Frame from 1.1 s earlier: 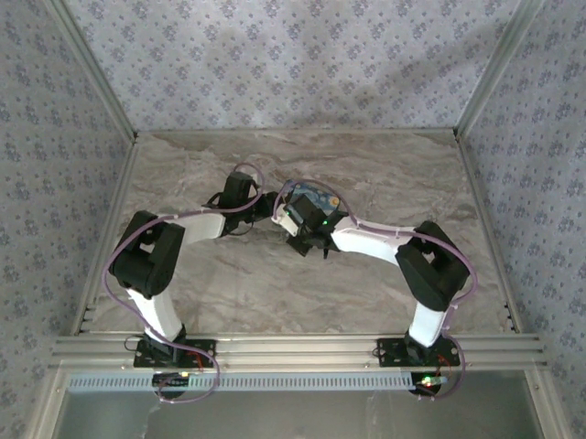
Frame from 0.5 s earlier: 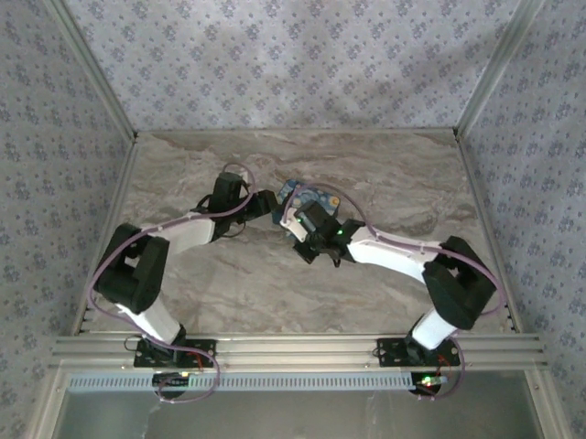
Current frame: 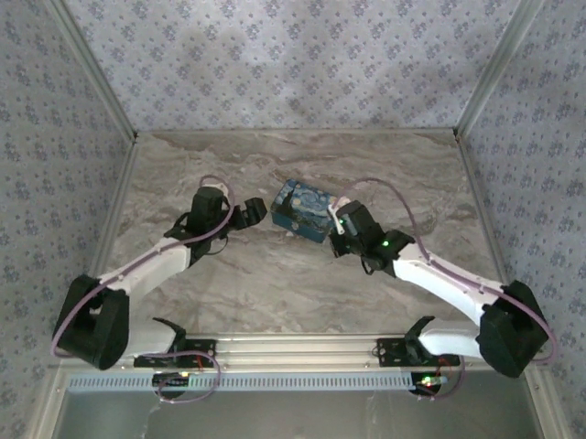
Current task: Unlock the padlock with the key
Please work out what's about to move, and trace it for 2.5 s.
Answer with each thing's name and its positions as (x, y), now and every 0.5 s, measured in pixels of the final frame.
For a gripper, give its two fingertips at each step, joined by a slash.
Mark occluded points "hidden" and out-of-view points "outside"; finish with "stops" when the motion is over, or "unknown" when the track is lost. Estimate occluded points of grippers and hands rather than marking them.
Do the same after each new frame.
robot's left gripper: (238, 214)/(262, 205) (225, 227)/(251, 218) (223, 227)/(249, 218) (209, 224)/(237, 214) (152, 212)/(184, 201) (161, 216)/(191, 210)
robot's right gripper: (336, 231)/(337, 231) (388, 238)/(389, 239) (381, 242)/(389, 244) (376, 217)/(409, 226) (409, 204)/(442, 213) (406, 211)/(438, 218)

